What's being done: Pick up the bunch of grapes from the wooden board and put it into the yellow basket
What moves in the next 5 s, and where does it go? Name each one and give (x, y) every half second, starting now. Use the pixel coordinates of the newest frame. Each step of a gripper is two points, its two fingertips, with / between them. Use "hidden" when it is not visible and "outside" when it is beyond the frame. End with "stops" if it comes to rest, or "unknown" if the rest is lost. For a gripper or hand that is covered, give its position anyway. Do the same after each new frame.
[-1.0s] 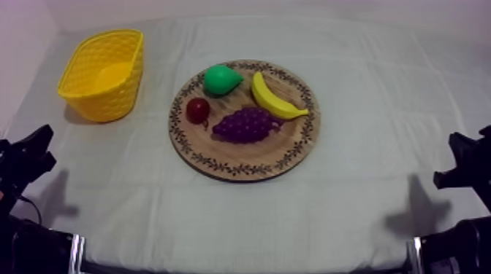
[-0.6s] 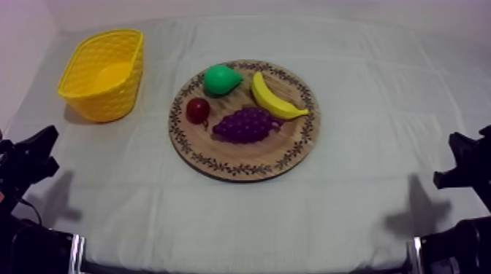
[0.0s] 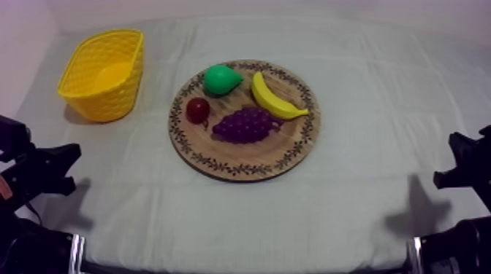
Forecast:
robot's left gripper: (83, 156)/(83, 156) (91, 135)/(91, 135) (126, 103)/(126, 103) (191, 94)/(191, 94) (238, 91)/(238, 91) (237, 82)/(247, 108) (234, 87)/(248, 130) (242, 102)/(256, 143) (240, 107)/(255, 144) (241, 112)/(255, 143) (240, 113)/(253, 139)

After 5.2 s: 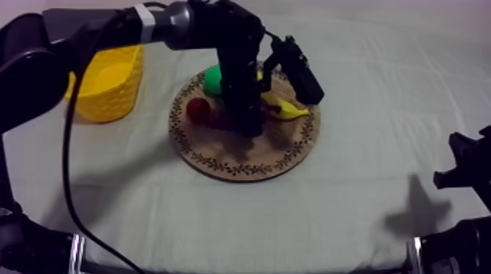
purple bunch of grapes: (241, 116) (231, 84) (211, 57) (164, 40) (119, 32) (99, 41) (99, 51) (111, 62) (121, 71) stops
robot's left gripper: (238, 112)/(251, 138) (233, 78)/(250, 109) (204, 58)/(224, 87) (160, 40)/(182, 61) (97, 30)/(122, 40) (78, 40)/(104, 45) (96, 64)/(123, 68) (89, 65)/(125, 69) (81, 52)/(104, 52) (58, 61)/(70, 61) (51, 104)/(52, 104)

